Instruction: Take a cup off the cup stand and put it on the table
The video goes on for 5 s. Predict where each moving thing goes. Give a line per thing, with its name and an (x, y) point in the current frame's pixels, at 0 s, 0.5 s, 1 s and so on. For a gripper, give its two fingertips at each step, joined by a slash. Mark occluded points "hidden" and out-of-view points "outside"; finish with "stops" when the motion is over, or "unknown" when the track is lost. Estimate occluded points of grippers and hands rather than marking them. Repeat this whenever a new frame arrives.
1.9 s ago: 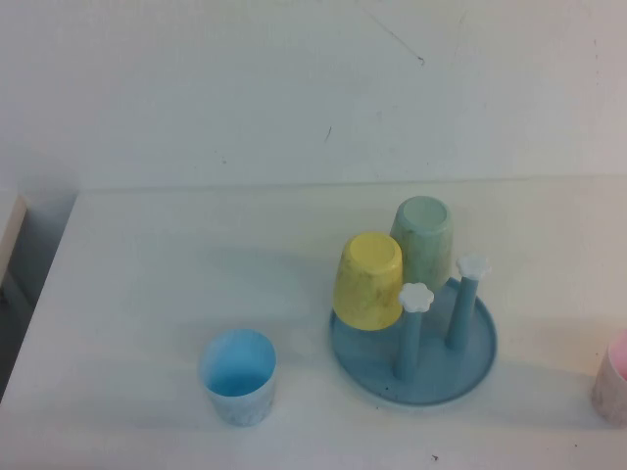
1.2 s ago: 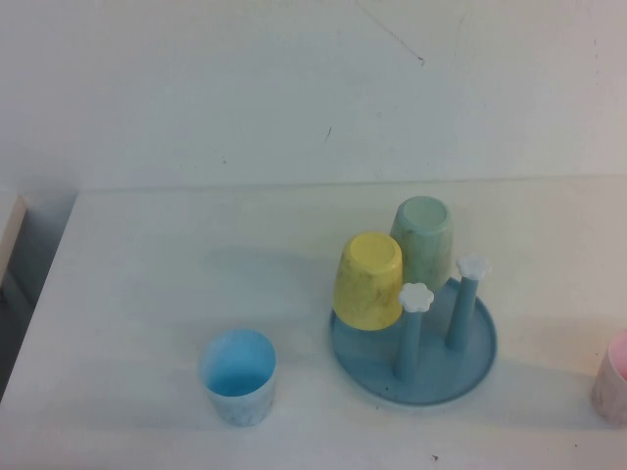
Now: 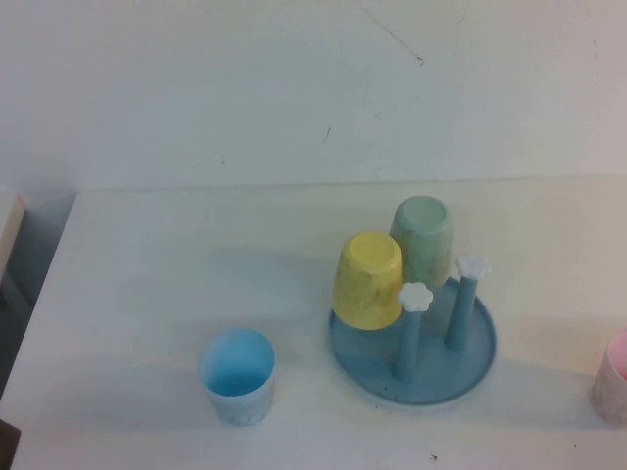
yellow cup: (368, 281) (368, 281) (368, 281) (368, 281) (368, 281) (368, 281) (368, 281) (379, 237) (384, 184) (388, 166) (401, 220)
robot's left gripper: (13, 433)/(13, 432) (108, 305)/(108, 305) (199, 206)/(199, 206) (306, 215)/(306, 215) (335, 222)/(391, 261) (351, 230)/(408, 266) (349, 250)/(404, 286) (352, 247)/(395, 276) (371, 132)/(424, 158) (322, 201)/(381, 227) (344, 381)/(407, 393)

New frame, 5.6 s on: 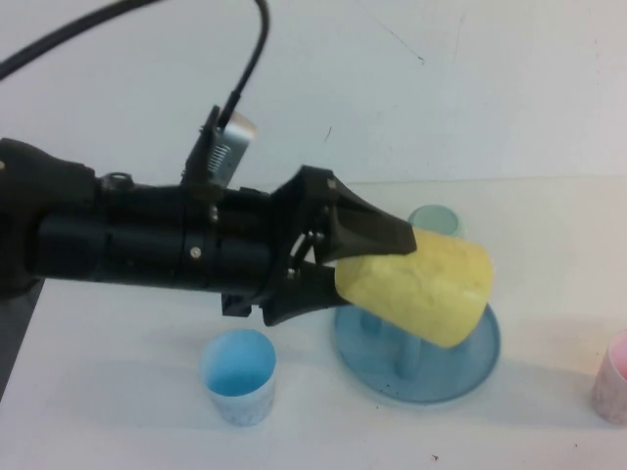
yellow cup: (417, 285) (425, 285) (432, 285) (437, 286) (437, 287) (437, 287) (437, 287) (435, 284) (436, 281) (436, 282) (445, 277)
robot's left gripper: (370, 288)/(408, 242) (391, 315)/(409, 257) (394, 322)/(407, 254) (401, 303)/(415, 236) (401, 303)/(415, 237) (401, 303)/(415, 237) (401, 302)/(415, 237) (402, 300)/(415, 234) (401, 294)/(414, 229) (401, 295)/(414, 229) (395, 297)/(410, 220)
robot's right gripper: outside outside outside (606, 412)/(606, 412) (611, 364)/(613, 362) (571, 349)/(588, 301) (476, 344)/(483, 304) (428, 302)/(431, 295) stops

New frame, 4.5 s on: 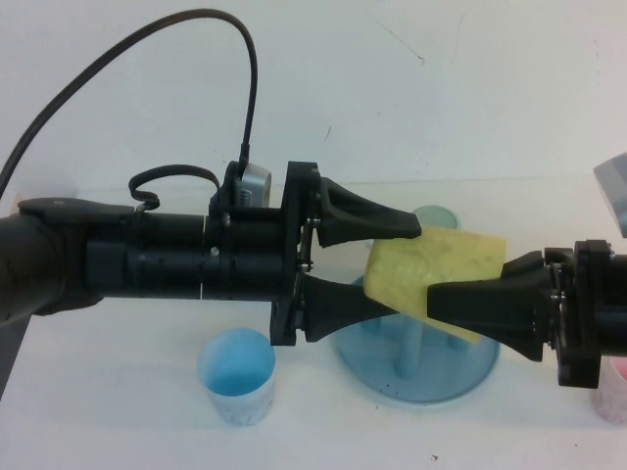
yellow cup: (436, 282) (445, 277) (495, 300) (607, 387) (602, 452) (590, 441) (577, 430) (567, 421) stops
robot's left gripper: (401, 295)/(414, 229) (395, 297)/(410, 220) (290, 215)/(291, 178) (281, 196)/(281, 195) (240, 195)/(240, 195) (81, 257)/(81, 258) (20, 359)/(20, 359) outside outside outside outside
robot's right gripper: (427, 300)/(428, 297) (428, 297)/(429, 295) (474, 333)/(475, 330) (614, 451)/(615, 447) outside outside/(569, 466) outside/(561, 447) (553, 419)/(566, 389) (528, 358)/(529, 357) outside outside

